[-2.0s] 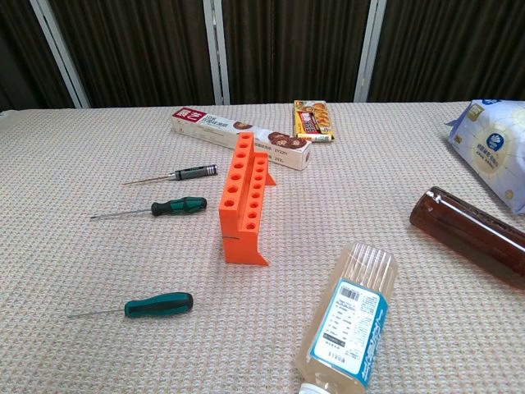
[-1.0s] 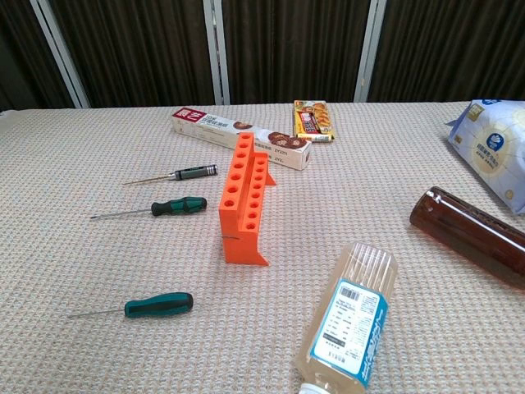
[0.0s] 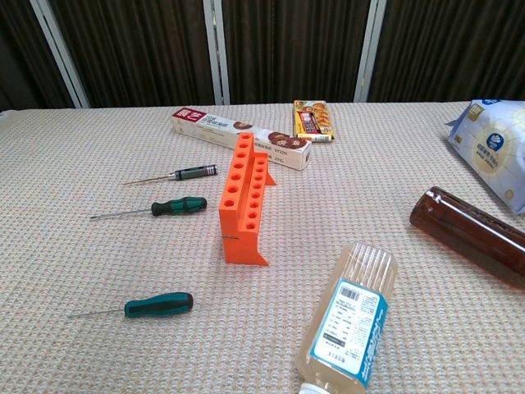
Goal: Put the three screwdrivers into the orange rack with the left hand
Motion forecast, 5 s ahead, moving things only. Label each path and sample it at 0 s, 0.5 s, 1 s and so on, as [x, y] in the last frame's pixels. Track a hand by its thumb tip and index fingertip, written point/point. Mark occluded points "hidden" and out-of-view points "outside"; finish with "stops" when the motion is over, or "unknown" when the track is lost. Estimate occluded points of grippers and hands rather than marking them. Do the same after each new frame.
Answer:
teal and black smooth-handled screwdriver: [149, 306] [149, 306] [149, 306] [149, 306] [149, 306] [147, 307] [142, 310] [142, 310] [141, 310] [138, 295] [151, 219]
left robot hand: outside [22, 222]/[57, 179] [136, 264]/[170, 232] [159, 303]/[192, 268] [159, 318]/[189, 283] [154, 324]/[180, 292] [152, 325]/[176, 294] [160, 327]/[178, 304] [162, 329]/[176, 309] [161, 311]/[174, 292] [162, 213]/[171, 191]

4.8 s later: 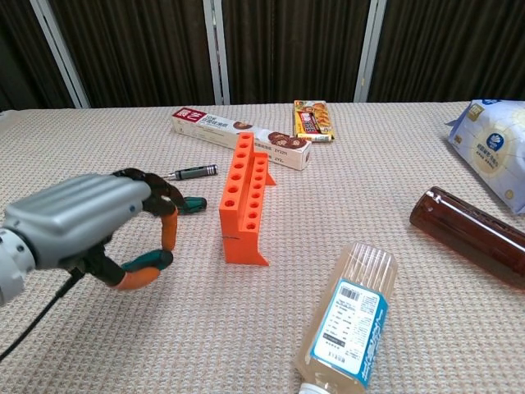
teal and black smooth-handled screwdriver: [138, 266] [171, 149] [213, 110] [220, 106] [221, 118] [223, 138] [223, 161] [223, 175] [228, 179] [234, 180] [235, 181]
left robot hand: [157, 272]/[167, 250] [170, 124]/[176, 103] [207, 78]/[209, 60] [215, 74]/[216, 58] [218, 88]/[220, 72] [221, 112]/[224, 95] [219, 140]/[223, 121] [218, 155]/[222, 137] [217, 159]/[227, 127] [201, 133]/[211, 81] [151, 120]/[167, 103]

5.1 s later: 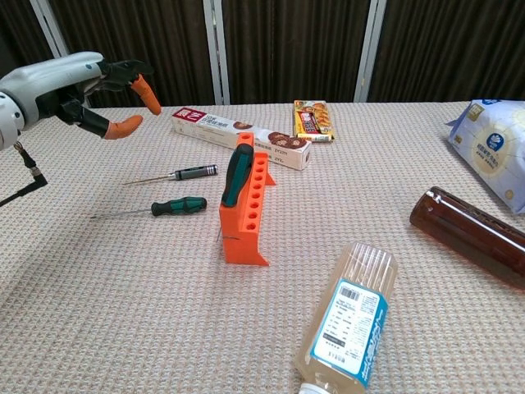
green and black contoured-handled screwdriver: [169, 208] [169, 208] [169, 208] [169, 208] [166, 208] [162, 205] [165, 177] [185, 116] [205, 53] [216, 65] [222, 75]
left robot hand: [140, 119]/[157, 112] [162, 170]/[173, 157] [178, 201]/[190, 181] [184, 217]/[198, 193] [183, 217]/[194, 198] [179, 212]/[189, 195] [179, 177]/[187, 157] [189, 101]/[189, 75] [198, 25]/[192, 3] [211, 44]/[204, 15] [219, 57]/[212, 24]

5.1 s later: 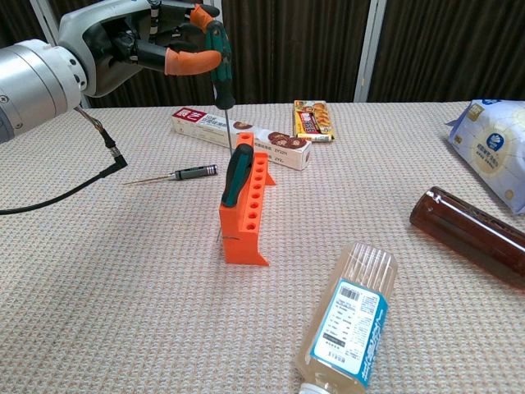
green and black contoured-handled screwdriver: [221, 76] [223, 85] [221, 117] [222, 140] [223, 154] [221, 154] [219, 153] stops
left robot hand: [219, 57]/[212, 25] [221, 69]/[214, 38] [217, 103]/[211, 72] [219, 127]/[217, 99] [221, 144]/[224, 118] [216, 142]/[224, 113] [211, 135]/[222, 89] [216, 130]/[224, 73] [226, 129]/[244, 90] [231, 123]/[253, 94] [214, 100]/[232, 63]

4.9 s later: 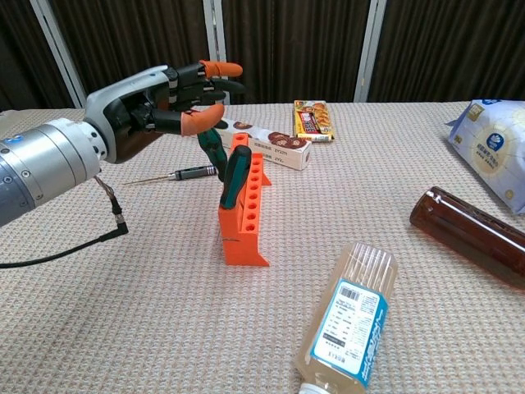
slim grey metal screwdriver: [186, 174] [186, 174] [186, 174] [186, 174] [186, 174] [187, 174] [186, 175] [184, 175] [180, 177] [186, 154] [182, 98]
left robot hand: [221, 108]/[240, 71] [182, 70]/[204, 33] [144, 117]/[162, 101] [163, 151]/[177, 133] [192, 170]/[205, 152] [202, 185]/[212, 164] [204, 183]/[210, 167] [202, 187]/[207, 173] [199, 190]/[203, 177] [201, 154]/[204, 136] [188, 81]/[184, 64]

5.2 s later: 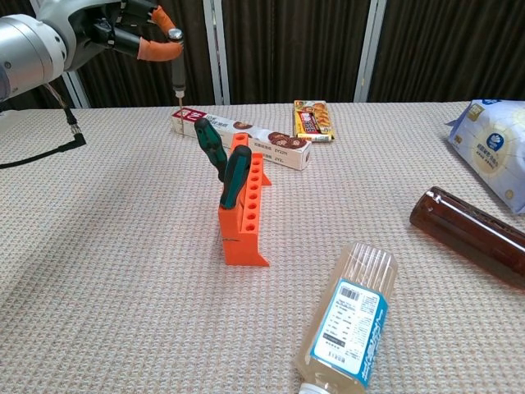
slim grey metal screwdriver: [179, 74] [215, 53] [227, 64] [215, 75] [223, 91] [230, 107] [232, 119] [235, 126] stops
left robot hand: [180, 49]/[174, 33] [209, 21]/[198, 6] [219, 28]/[208, 16] [208, 44]/[198, 33] [220, 62]/[210, 50] [229, 80]/[219, 69] [231, 94]/[221, 83] [235, 102]/[226, 91] [232, 104]/[230, 93] [221, 96]/[225, 81] [201, 69]/[201, 33]

